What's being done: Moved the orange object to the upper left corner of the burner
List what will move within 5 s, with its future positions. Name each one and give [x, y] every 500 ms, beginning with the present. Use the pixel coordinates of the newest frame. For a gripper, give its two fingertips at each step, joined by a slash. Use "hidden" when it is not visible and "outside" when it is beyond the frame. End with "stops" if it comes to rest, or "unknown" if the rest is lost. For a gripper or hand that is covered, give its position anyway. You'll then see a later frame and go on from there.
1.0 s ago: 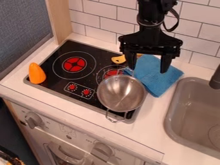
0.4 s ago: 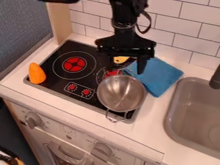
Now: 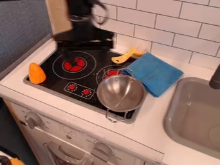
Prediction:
orange cone-shaped toy: [36, 73] [36, 73] [36, 73] [39, 72] [46, 71] [56, 67] [62, 49] [67, 44] [72, 39] stops
black robot gripper: [70, 64]/[102, 63] [37, 71]/[67, 65] [23, 75]/[50, 67] [28, 78]/[50, 70] [38, 80]/[56, 75] [48, 76]/[66, 71] [55, 58]/[72, 53] [60, 52]/[76, 48] [65, 45]/[79, 43] [65, 47]/[82, 45] [64, 49]/[84, 45]

